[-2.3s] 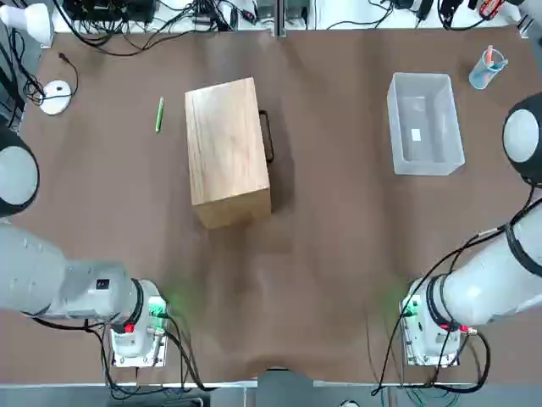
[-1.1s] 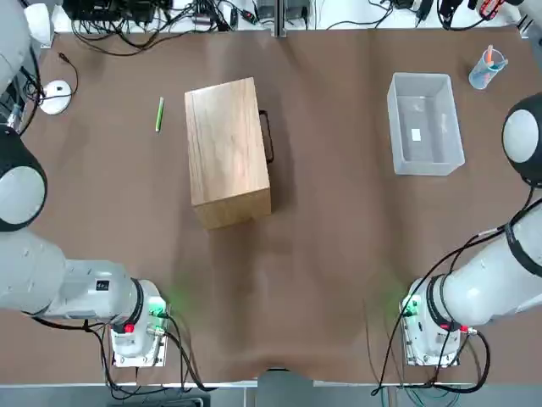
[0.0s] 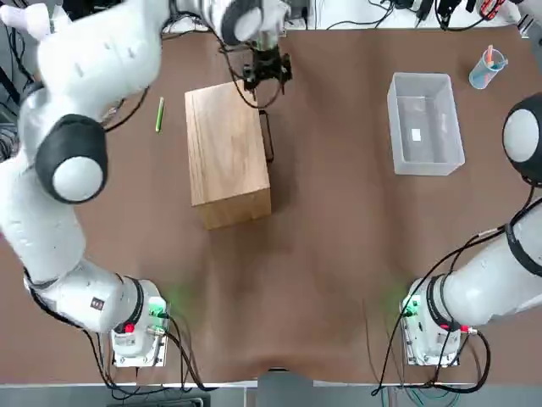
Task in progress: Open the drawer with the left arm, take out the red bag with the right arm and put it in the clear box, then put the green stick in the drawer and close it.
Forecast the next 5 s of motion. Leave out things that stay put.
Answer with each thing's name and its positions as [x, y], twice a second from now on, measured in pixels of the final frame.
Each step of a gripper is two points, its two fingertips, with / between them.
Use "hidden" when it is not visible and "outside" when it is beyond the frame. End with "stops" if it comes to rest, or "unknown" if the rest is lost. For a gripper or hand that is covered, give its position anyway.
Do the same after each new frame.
wooden drawer with black handle: [235, 143] [235, 143] [235, 143] [235, 143] [240, 142] [252, 140] [265, 138] [274, 137] stops
left gripper: [254, 98]/[283, 92] [270, 125]/[296, 121] [271, 136]/[293, 132] [271, 141]/[290, 138] [276, 141]/[291, 138] [288, 139]/[300, 136] [301, 136]/[309, 134] [309, 132]/[318, 130] [295, 119]/[313, 115] [261, 91]/[288, 86] [209, 71]/[237, 66]
right gripper: [445, 25]/[469, 11] [449, 23]/[472, 14] [446, 20]/[472, 11] [444, 17]/[474, 8] [445, 16]/[475, 8] [445, 16]/[475, 8] [445, 16]/[474, 8] [443, 16]/[473, 7] [430, 19]/[458, 11] [404, 29]/[430, 24] [366, 46]/[393, 48]

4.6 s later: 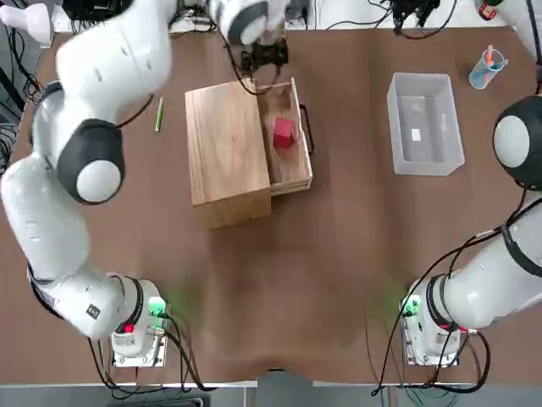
red bag: [283, 132] [283, 132] [283, 132] [283, 132] [283, 132] [283, 132] [283, 132] [283, 133] [284, 135] [285, 121] [323, 112]
green stick: [159, 114] [159, 114] [159, 114] [159, 114] [159, 114] [159, 114] [159, 111] [156, 95] [166, 80] [191, 68] [221, 84]
left gripper: [252, 82]/[279, 77] [198, 68]/[226, 64] [156, 78]/[180, 74] [149, 95]/[171, 93] [142, 112]/[163, 113] [151, 116]/[163, 116] [155, 114]/[162, 114] [152, 96]/[159, 96] [163, 81]/[170, 81] [188, 71]/[194, 70] [218, 86]/[225, 86]
right gripper: [396, 33]/[422, 28] [358, 49]/[386, 53] [319, 75]/[346, 89] [302, 100]/[321, 114] [285, 124]/[296, 138] [282, 125]/[291, 141] [280, 125]/[288, 143] [279, 128]/[285, 146] [281, 132]/[283, 149] [283, 117]/[287, 131] [319, 108]/[327, 118]

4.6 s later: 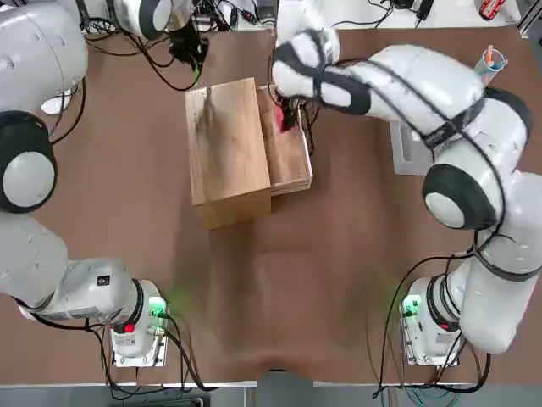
wooden drawer with black handle: [274, 137] [274, 137] [274, 137] [274, 137] [274, 137] [274, 137] [274, 137] [274, 137] [274, 137] [264, 138] [235, 143]
red bag: [285, 117] [332, 111] [379, 105] [419, 106] [426, 115] [410, 131] [410, 131] [410, 131] [410, 131] [410, 131] hidden
green stick: [196, 66] [227, 89] [258, 111] [283, 132] [294, 139] [294, 141] [294, 141] [294, 141] [294, 141] [285, 142] hidden
left gripper: [193, 69]/[200, 68] [224, 91]/[231, 90] [255, 113]/[262, 112] [279, 134]/[287, 133] [273, 123]/[295, 120] [229, 75]/[257, 70] [170, 54]/[199, 51] [91, 31]/[119, 29] stops
right gripper: [284, 113]/[288, 126] [328, 106]/[337, 116] [372, 100]/[387, 106] [410, 101]/[429, 103] [416, 113]/[435, 113] [412, 115]/[432, 116] [386, 106]/[402, 112] [338, 112]/[343, 125] [311, 125]/[313, 140] [299, 128]/[302, 142] [271, 135]/[274, 149]

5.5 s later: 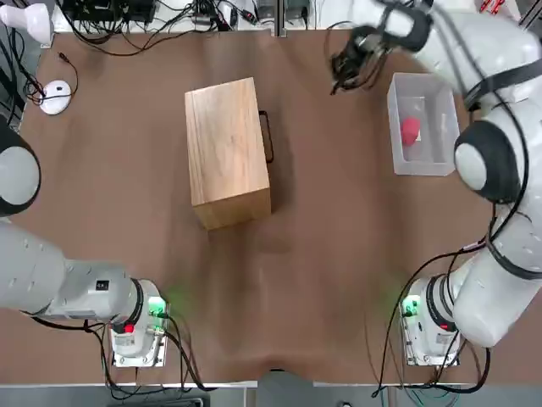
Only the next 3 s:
right gripper: [334, 78]/[332, 94] [417, 36]/[424, 41] outside outside outside outside [459, 9]/[484, 8]

